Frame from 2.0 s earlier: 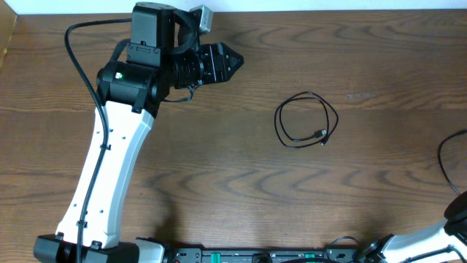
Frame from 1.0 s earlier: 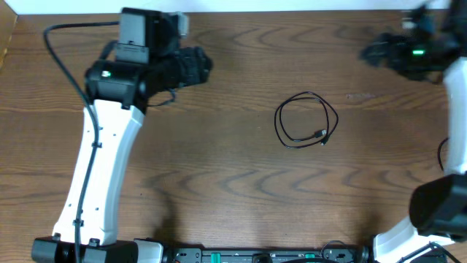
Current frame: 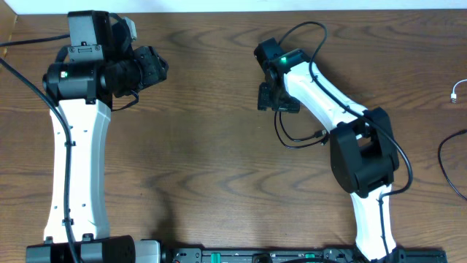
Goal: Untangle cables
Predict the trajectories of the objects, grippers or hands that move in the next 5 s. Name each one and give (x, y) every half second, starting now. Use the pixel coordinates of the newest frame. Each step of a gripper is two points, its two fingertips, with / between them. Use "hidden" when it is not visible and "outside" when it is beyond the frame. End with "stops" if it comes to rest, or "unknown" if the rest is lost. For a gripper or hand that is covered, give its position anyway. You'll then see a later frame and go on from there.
thin black USB cable: (306, 122) (307, 122) (307, 122) (303, 109) (311, 94) (350, 80) (425, 89) (452, 123) (454, 131) stops
white USB cable: (458, 88) (458, 88) (458, 88) (458, 88) hidden (458, 88) (458, 88) (460, 95) (461, 98) hidden hidden
robot's left gripper: (149, 73)/(167, 66) (149, 74)/(167, 66) (149, 75)/(167, 68) (149, 76)/(167, 68) (149, 76)/(167, 68) (149, 76)/(167, 68) (162, 73)/(180, 67) (179, 71)/(198, 67) (167, 74)/(204, 65) stops
robot's right gripper: (267, 107)/(287, 109) (271, 111)/(285, 113) (279, 114)/(279, 114) (280, 98)/(280, 98) (327, 58)/(327, 58) (391, 24)/(391, 24) outside outside outside (378, 73)/(423, 80) (364, 103)/(415, 94)

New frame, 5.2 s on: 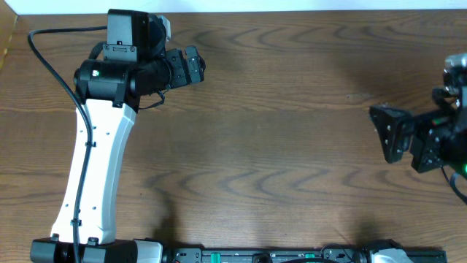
robot's left gripper: (167, 74)/(204, 65) (167, 74)/(204, 65) (167, 74)/(204, 65) (167, 74)/(204, 65) (167, 74)/(204, 65) (167, 74)/(204, 65) (152, 71)/(192, 63) (121, 75)/(169, 78) (126, 128)/(170, 131) (134, 141)/(175, 146) (139, 147)/(178, 151)
robot's right gripper: (373, 106)/(431, 91) (356, 125)/(411, 107) (336, 147)/(380, 132) (327, 154)/(367, 140) stops

